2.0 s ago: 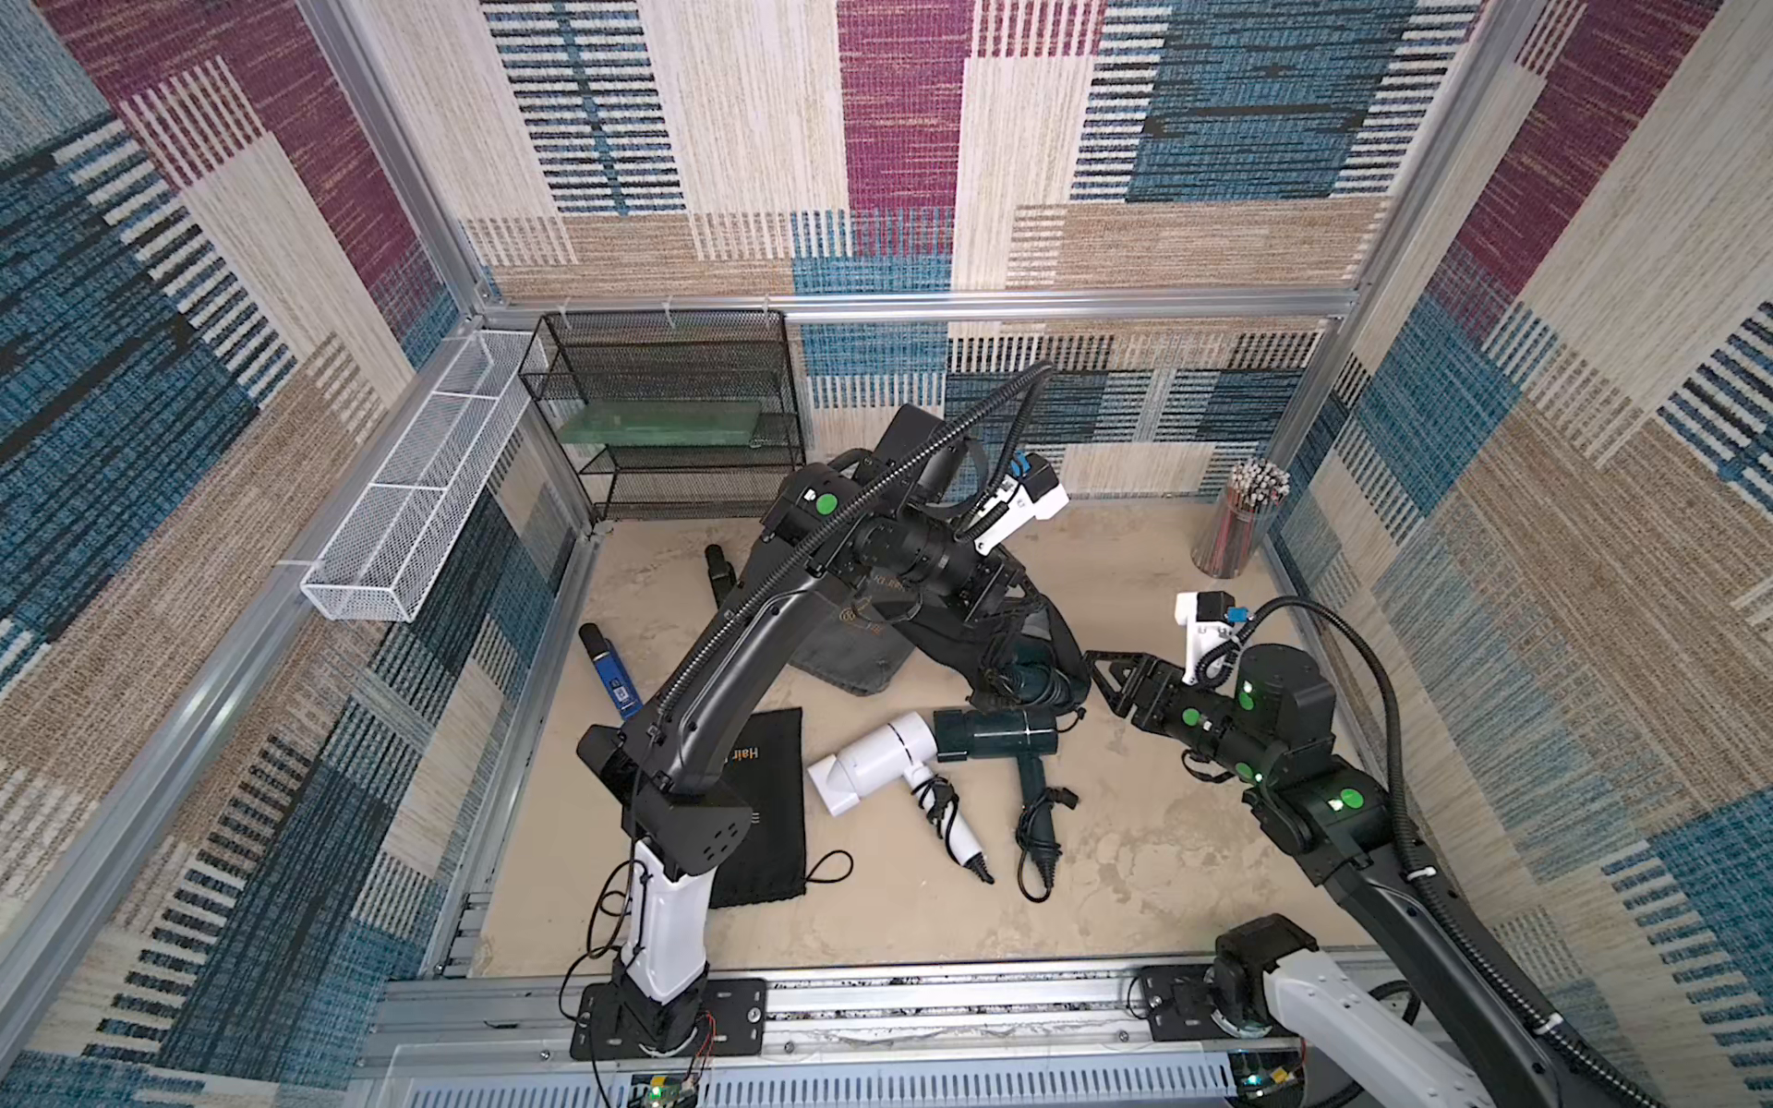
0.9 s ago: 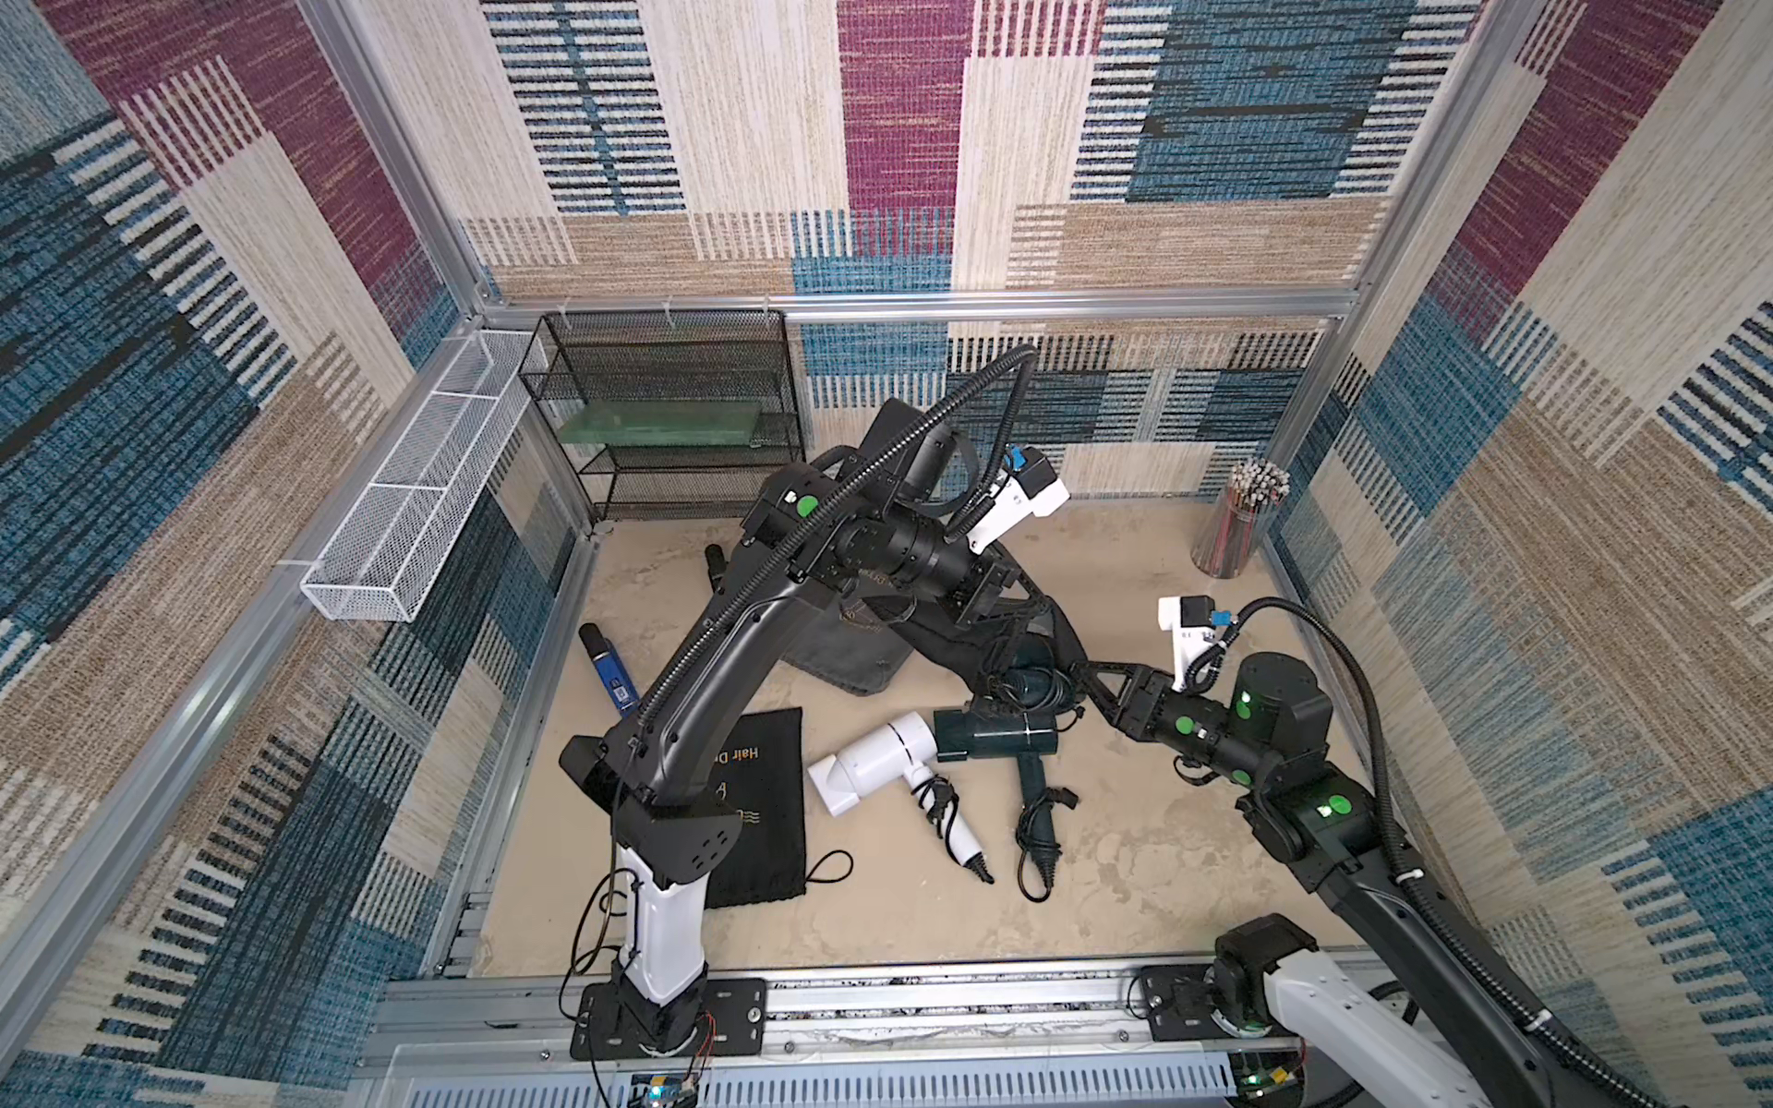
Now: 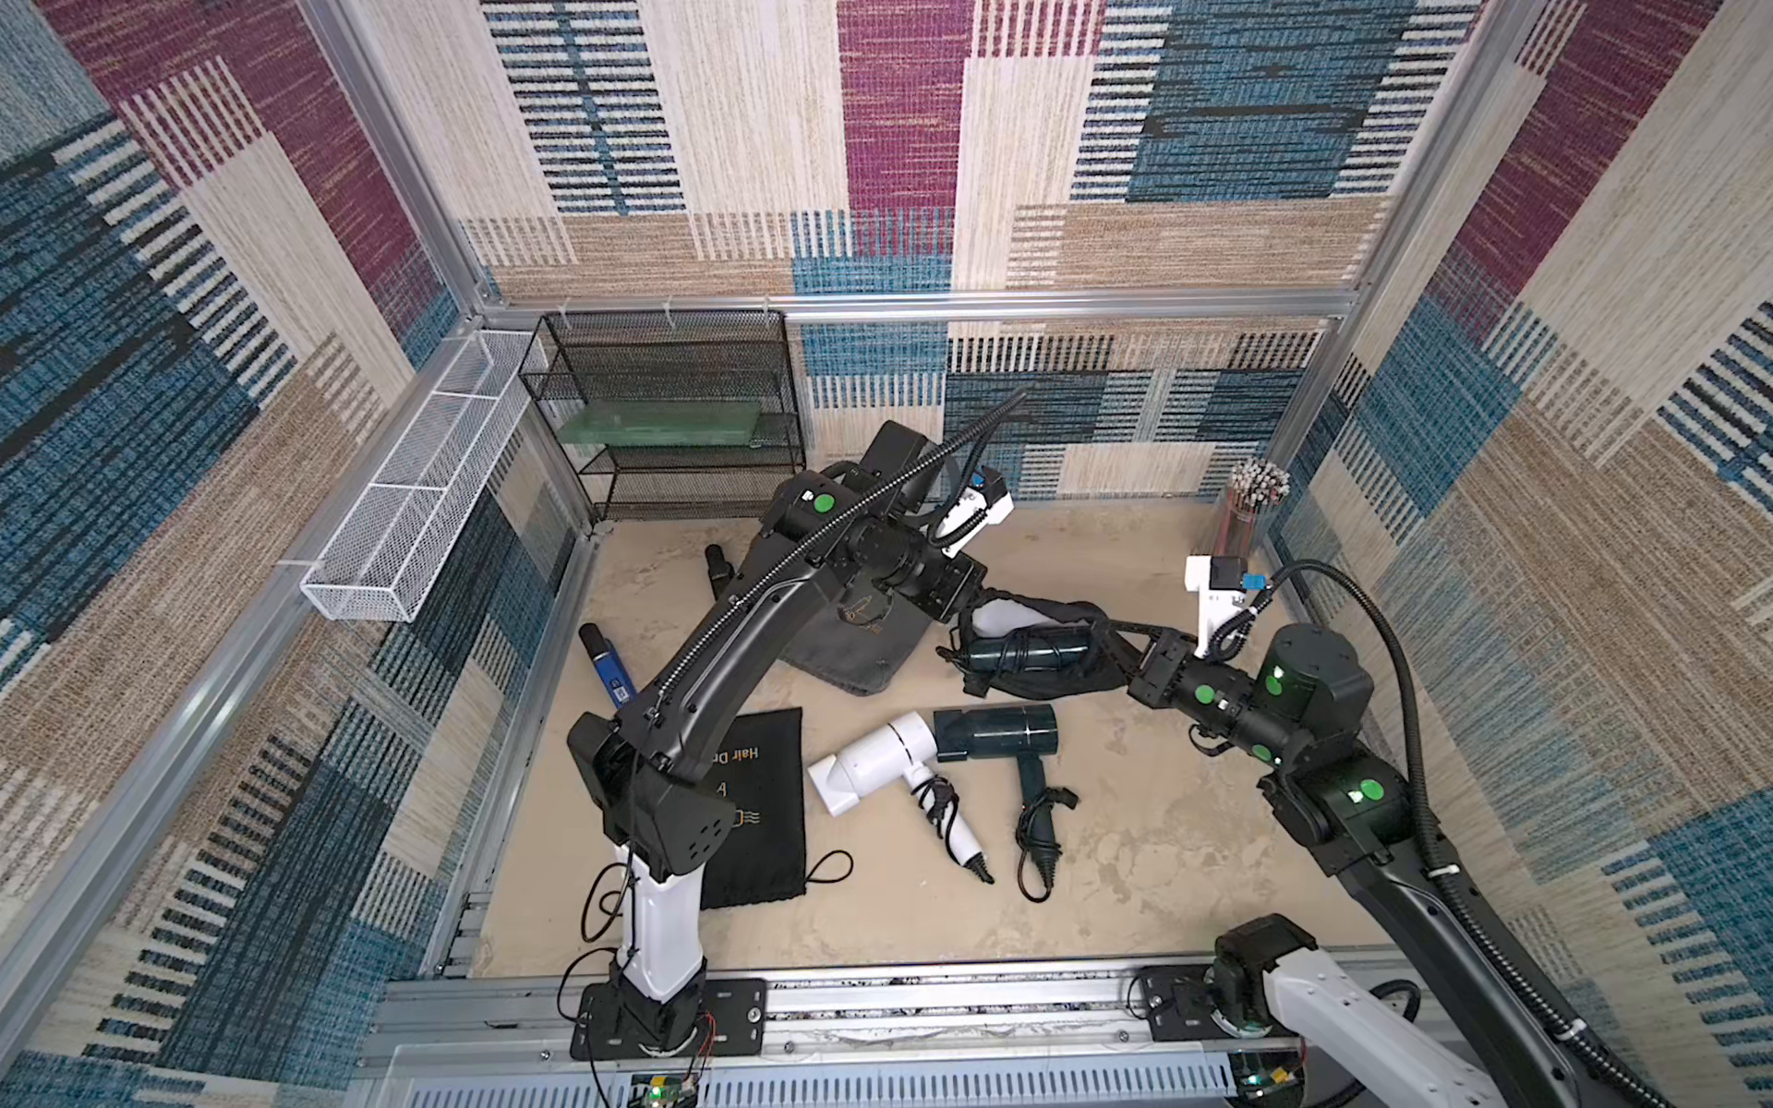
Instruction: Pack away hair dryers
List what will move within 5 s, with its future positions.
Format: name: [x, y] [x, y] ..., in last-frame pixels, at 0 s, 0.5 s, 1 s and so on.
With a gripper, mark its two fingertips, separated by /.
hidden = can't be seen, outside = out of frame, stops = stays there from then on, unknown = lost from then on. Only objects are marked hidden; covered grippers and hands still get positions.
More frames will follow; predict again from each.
black drawstring bag: [1044, 648] [1017, 640] [1055, 645] [1058, 651] [1045, 649] [1031, 646] [1023, 642] [1020, 642] [1022, 643] [1012, 649] [1010, 661]
folded dark green hair dryer: [1025, 654] [1019, 654] [1058, 662] [1061, 665] [1050, 664] [1039, 663] hidden hidden hidden hidden hidden
robot's left gripper: [982, 601]/[984, 602] [993, 582]/[995, 583] [1038, 580]/[1040, 581] [1046, 598]/[1047, 598] [1025, 595]/[1027, 596] [1044, 593]/[1046, 594] [1049, 593]/[1051, 593] [1049, 600]/[1051, 600] [1052, 606]/[1054, 607] [1015, 601]/[1017, 601] [974, 614]/[976, 615]
robot's right gripper: [1092, 626]/[1093, 626] [1097, 621]/[1099, 622] [1136, 627]/[1138, 628] [1135, 627]/[1139, 630] [1114, 645]/[1137, 658] [1067, 693]/[1098, 701] [1038, 689]/[1073, 692] [1027, 680]/[1065, 683] [1038, 671]/[1051, 671] [1052, 669]/[1058, 669] [1061, 666]/[1065, 666]

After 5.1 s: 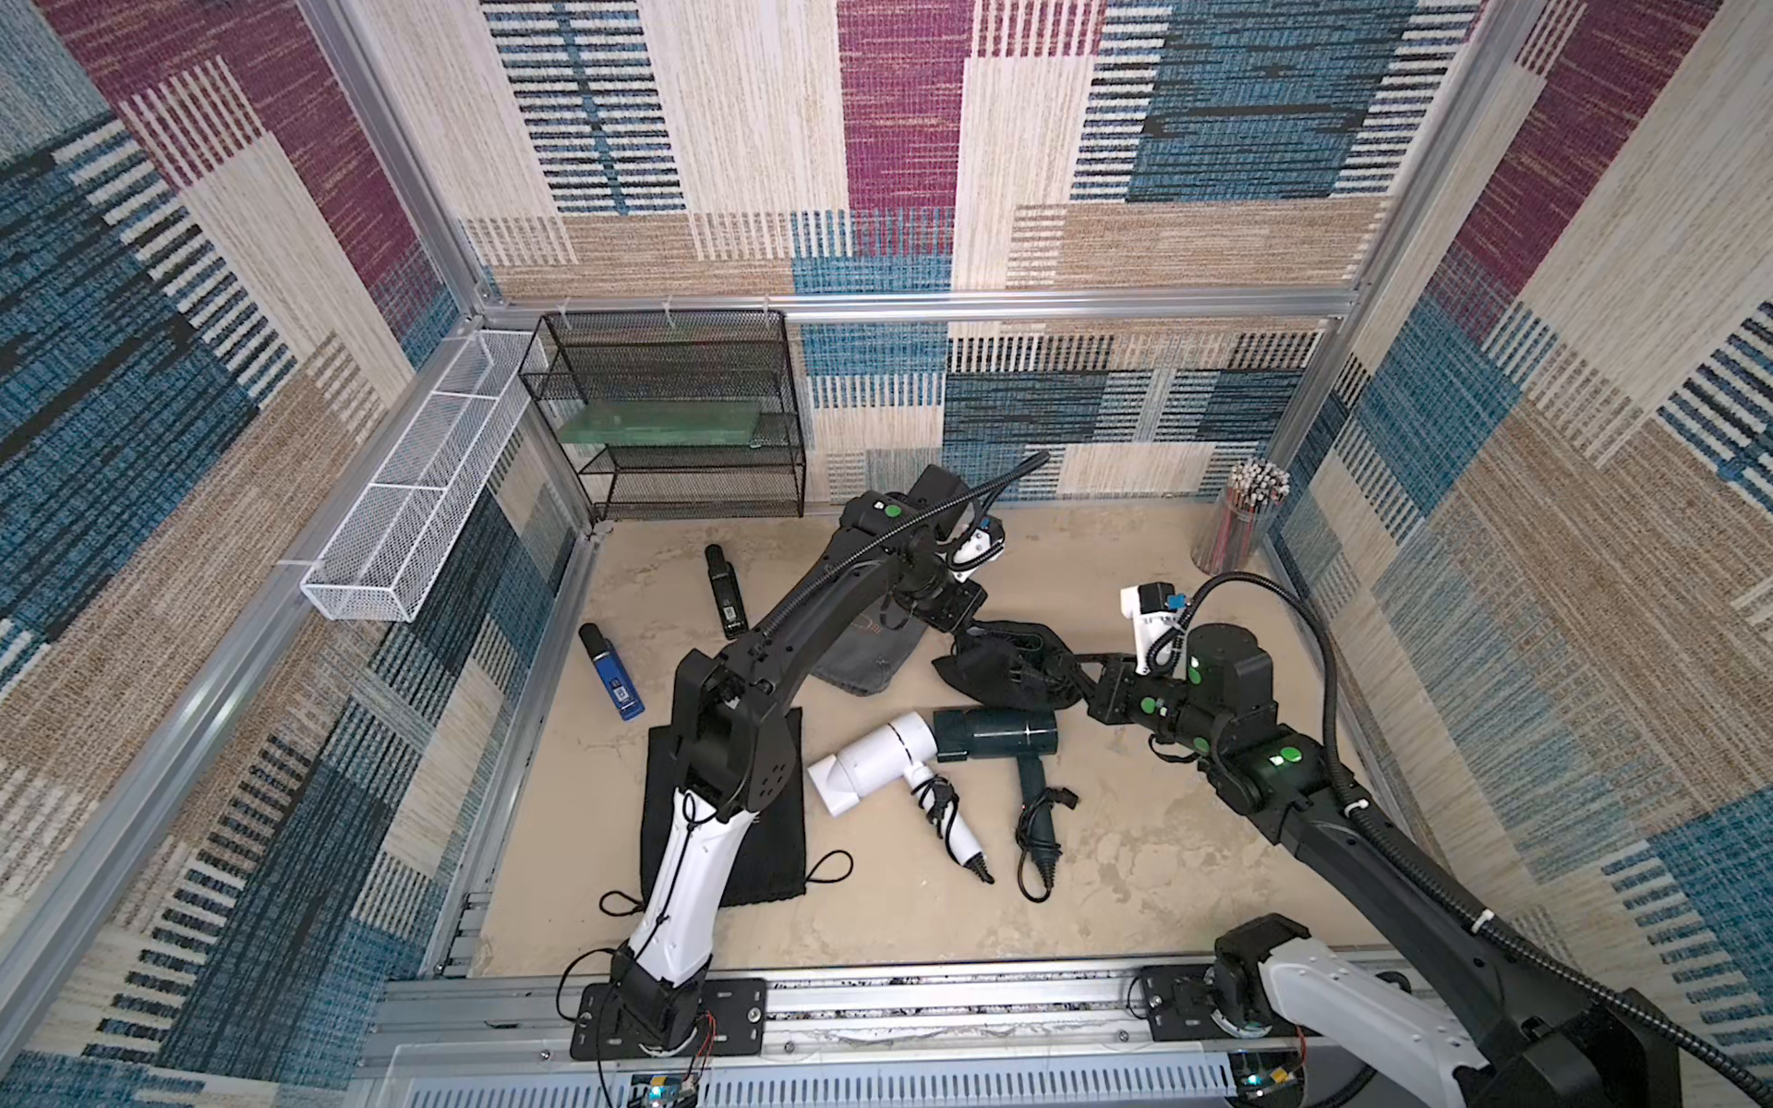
robot's left gripper: [963, 623]/[965, 624] [961, 636]/[962, 637] [933, 656]/[934, 658] [974, 651]/[975, 653] [1032, 620]/[1034, 622] [1023, 591]/[1024, 593] [1024, 589]/[1026, 591] [1022, 587]/[1024, 589] [996, 583]/[998, 585] stops
robot's right gripper: [1062, 661]/[1066, 661] [1057, 650]/[1060, 651] [1061, 649]/[1064, 651] [1061, 647]/[1064, 648] [1026, 648]/[1048, 653] [1076, 657]/[1110, 665] [1071, 691]/[1104, 701] [1067, 684]/[1077, 687] [1096, 640]/[1105, 642] [1069, 670]/[1097, 676] [1038, 703]/[1063, 707]

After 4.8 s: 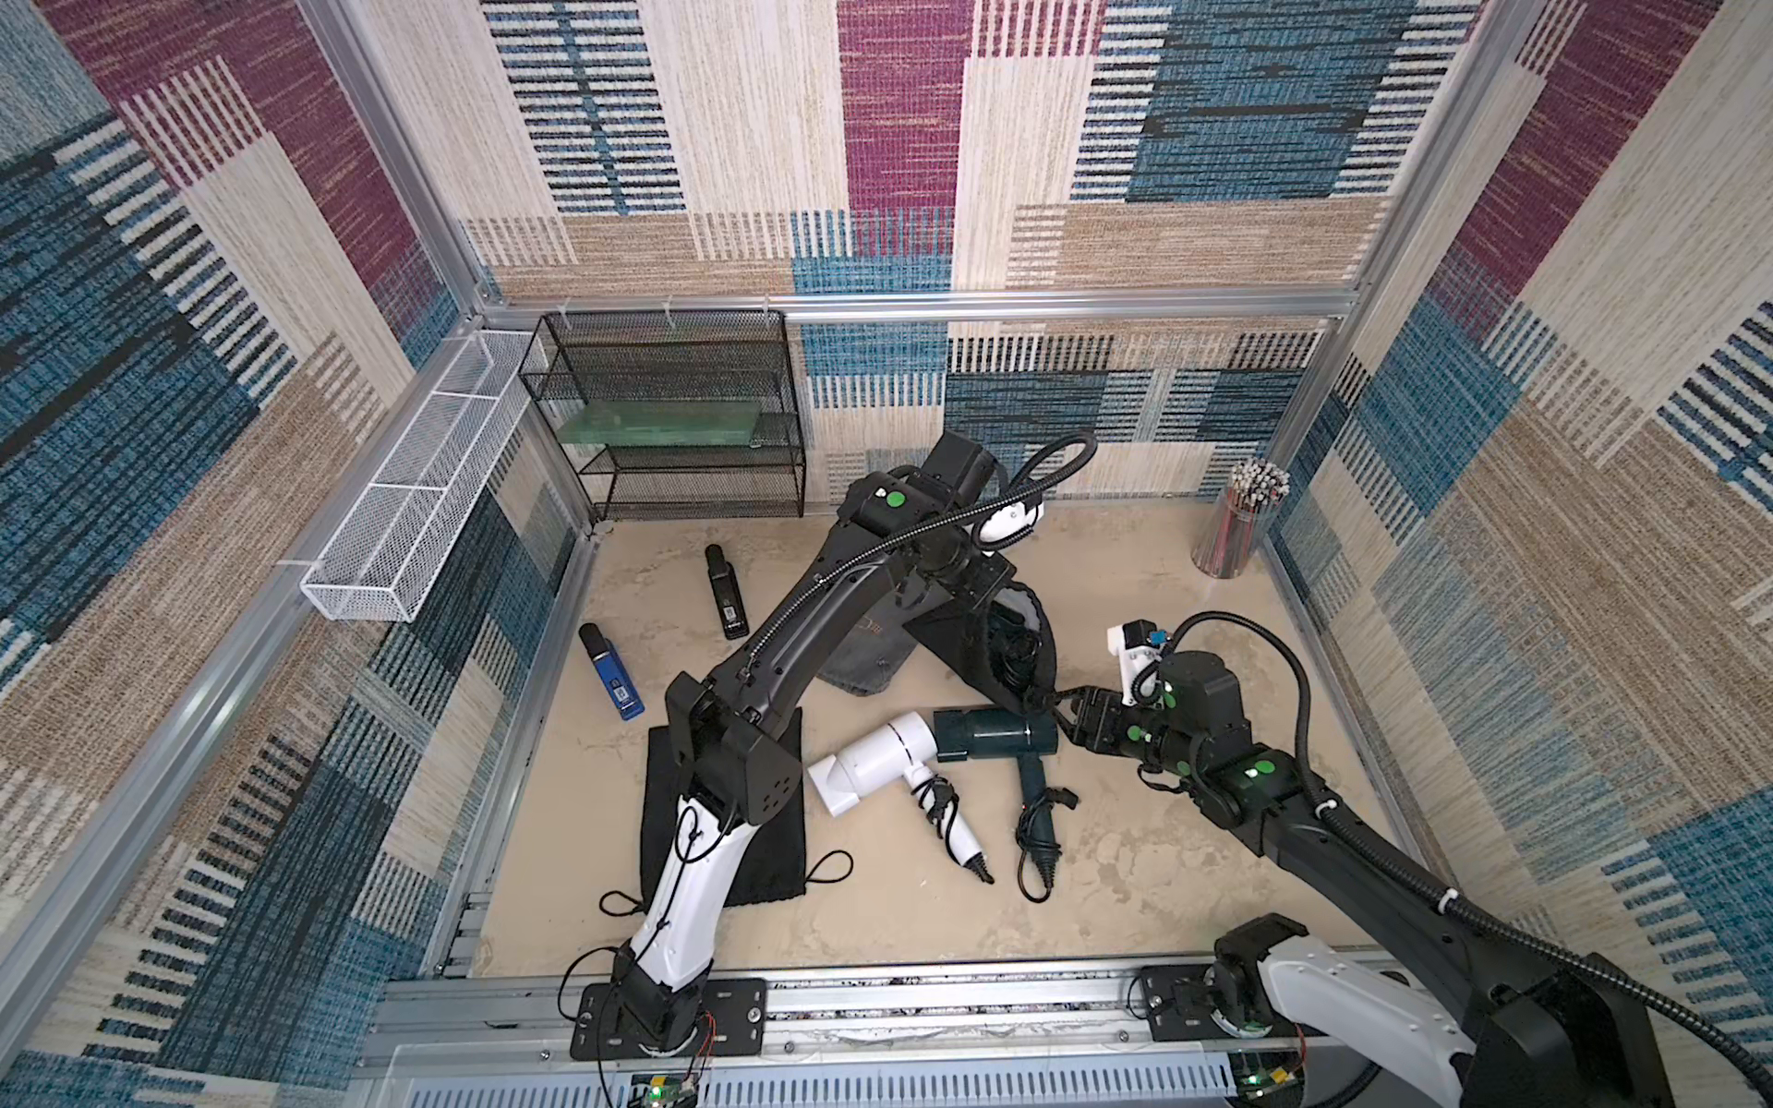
robot's left gripper: [996, 586]/[998, 588] [996, 586]/[998, 588] [996, 586]/[998, 588] [996, 586]/[997, 588] [992, 583]/[993, 585] [985, 601]/[987, 603] [953, 625]/[964, 637] [917, 643]/[936, 672] [944, 646]/[957, 675] [952, 661]/[957, 673] [945, 672]/[946, 674]
robot's right gripper: [1045, 700]/[1071, 705] [1039, 699]/[1063, 704] [1037, 692]/[1054, 695] [1036, 699]/[1047, 701] [1046, 703]/[1049, 704] [1077, 676]/[1080, 677] stops

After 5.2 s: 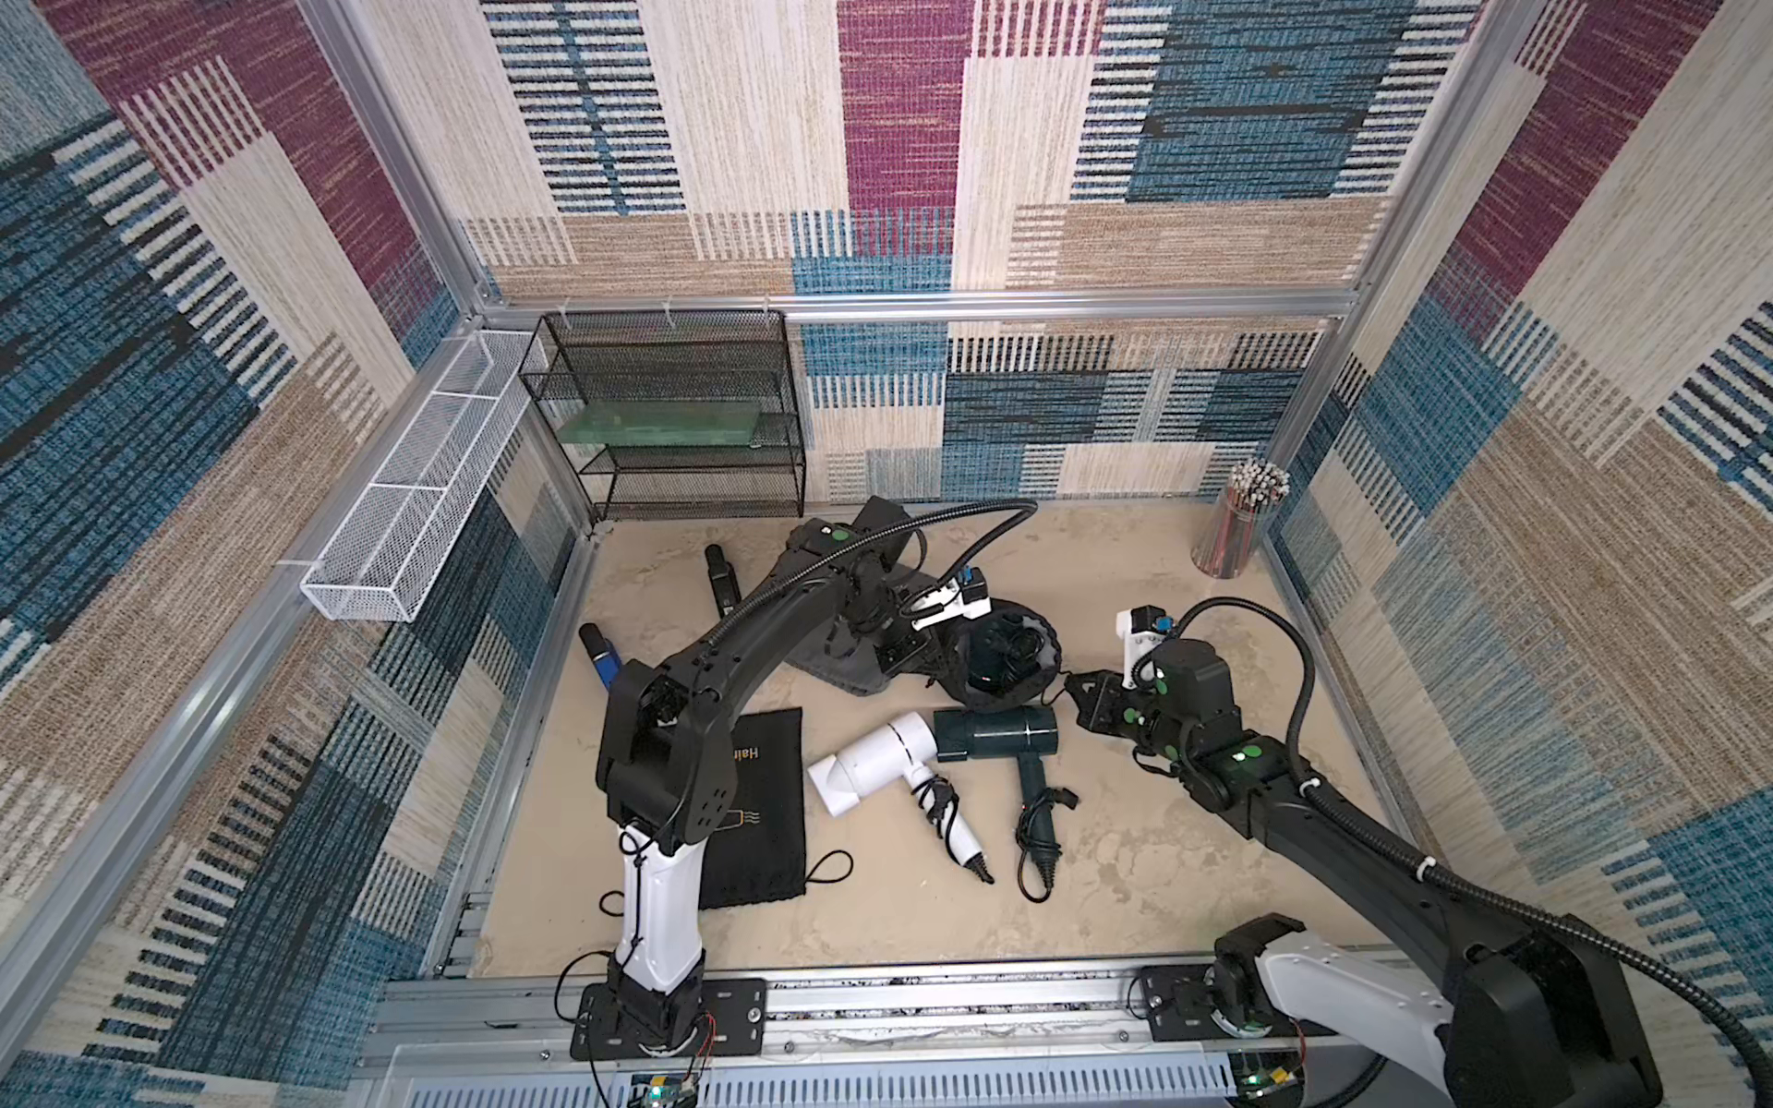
black drawstring bag: [989, 654] [989, 652] [986, 643] [990, 635] [992, 633] [1010, 607] [1020, 592] [1003, 591] [1007, 601] [1030, 618] [1098, 628]
robot's left gripper: [944, 672]/[944, 674] [939, 669]/[940, 670] [918, 583]/[919, 584] [908, 561]/[909, 562] [915, 542]/[916, 543] [906, 515]/[907, 517] [856, 541]/[856, 543] [834, 564]/[835, 565] [818, 584]/[819, 585] [843, 560]/[844, 561] [951, 510]/[952, 511]
robot's right gripper: [1067, 681]/[1071, 682] [1069, 680]/[1073, 681] [1130, 653]/[1134, 655] [1188, 616]/[1192, 619] [1152, 562]/[1156, 565] [1140, 469]/[1145, 470] [1215, 427]/[1221, 428] [1287, 425]/[1293, 427] [1327, 437]/[1334, 439] [1334, 445]/[1341, 447] [1317, 447]/[1323, 449]

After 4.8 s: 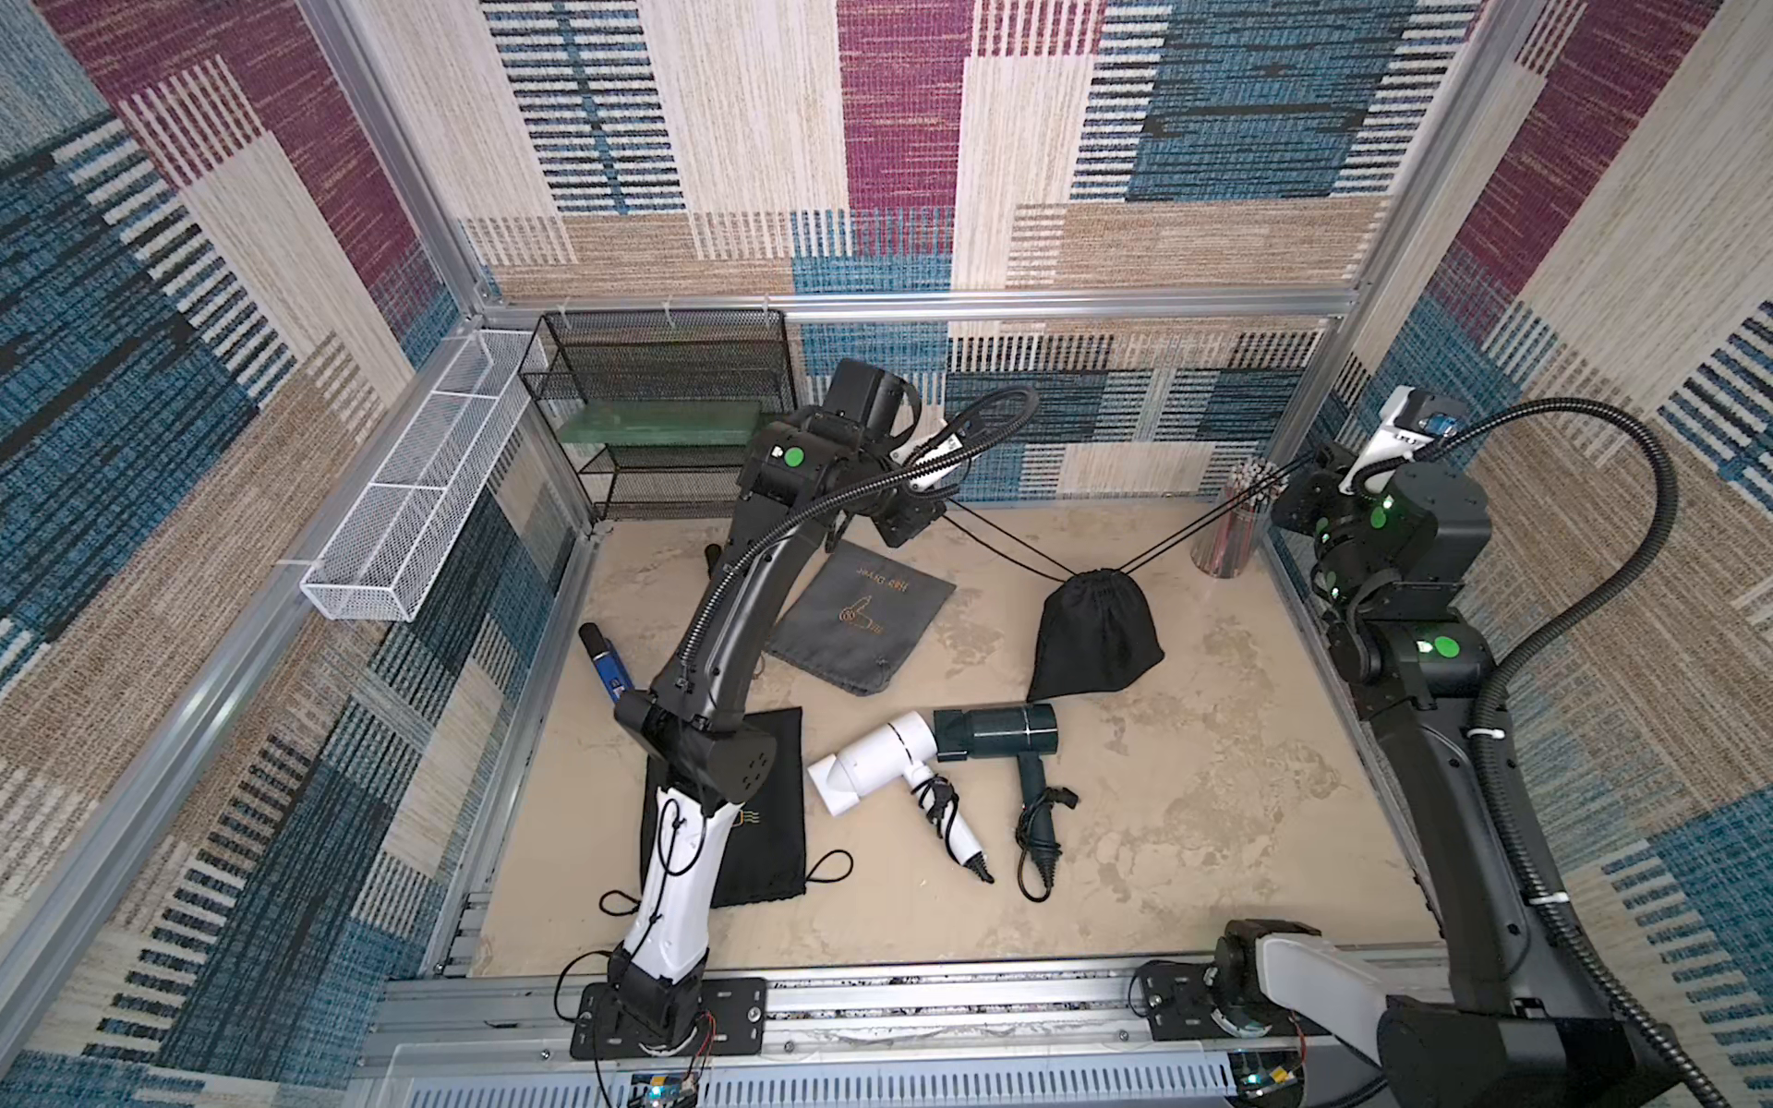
black drawstring bag: [1094, 634] [1105, 615] [1079, 606] [1052, 597] [1030, 590] [1029, 588] [1043, 587] [1056, 587] stops
robot's left gripper: [929, 502]/[930, 503] [957, 527]/[958, 528] [969, 547]/[970, 548] [976, 589]/[977, 590] [956, 562]/[992, 600] [866, 598]/[905, 632] [839, 633]/[876, 667] [837, 588]/[879, 628] [864, 575]/[911, 611] [872, 587]/[917, 621] [876, 596]/[920, 628]
robot's right gripper: [1325, 446]/[1332, 448] [1226, 501]/[1232, 502] [1094, 597]/[1098, 598] [1074, 617]/[1083, 618] [1040, 597]/[1072, 600] [990, 586]/[1015, 587] [1057, 607]/[1084, 610] [1023, 596]/[1062, 598] [992, 781]/[1039, 790] [1013, 818]/[1063, 835] [1016, 800]/[1063, 813]

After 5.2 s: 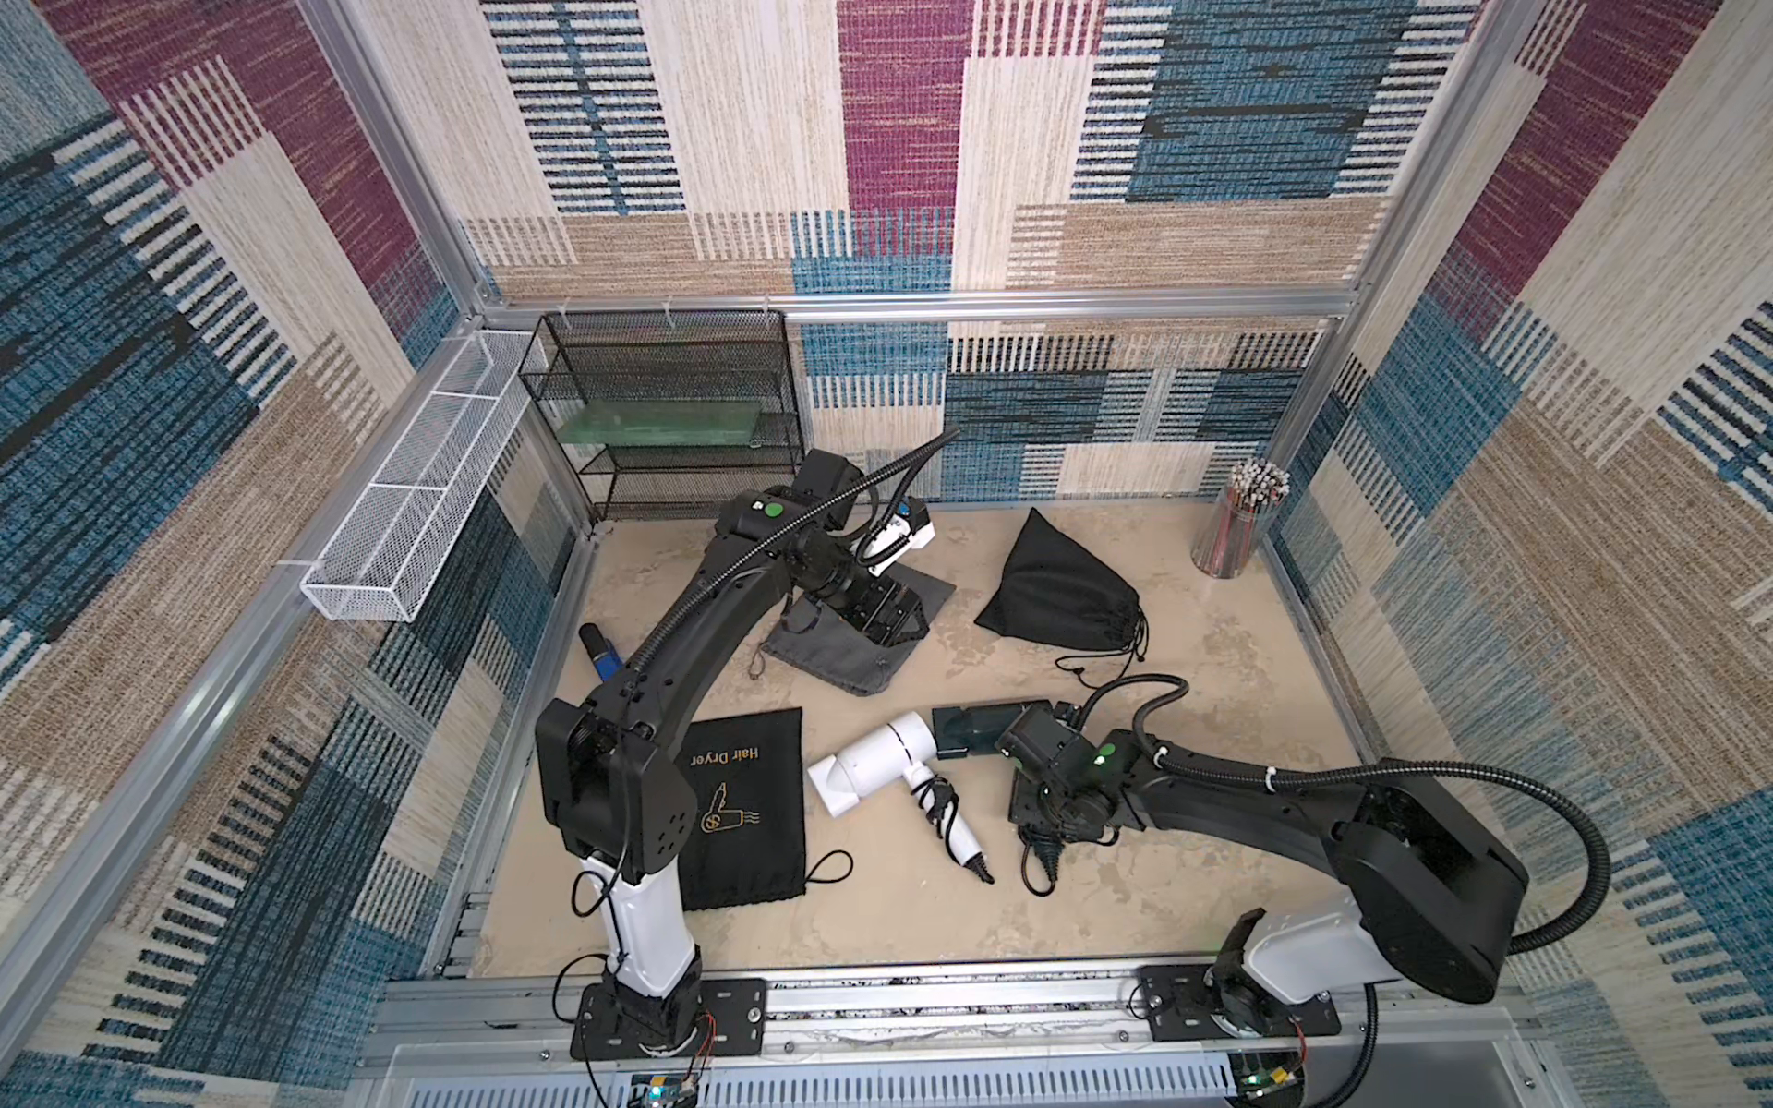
dark green hair dryer with cord-wrapped handle: [1014, 765] [1028, 762] [1050, 673] [1031, 634] [1003, 648] [986, 655] stops
robot's left gripper: [883, 601]/[925, 633] [908, 574]/[948, 610] [966, 540]/[999, 588] [973, 564]/[998, 618] [957, 584]/[977, 644] [954, 611]/[966, 664] [957, 617]/[967, 663] [961, 628]/[968, 666] [956, 618]/[959, 662] stops
robot's right gripper: [1018, 804]/[1061, 814] [1034, 809]/[1061, 813] [1056, 724]/[1086, 723] [1048, 667]/[1081, 659] [1030, 674]/[1061, 662] [1016, 680]/[1048, 667] [1011, 679]/[1043, 666] [1011, 679]/[1047, 666] [1005, 697]/[1069, 667] [1012, 712]/[1061, 679] [1025, 707]/[1051, 680]

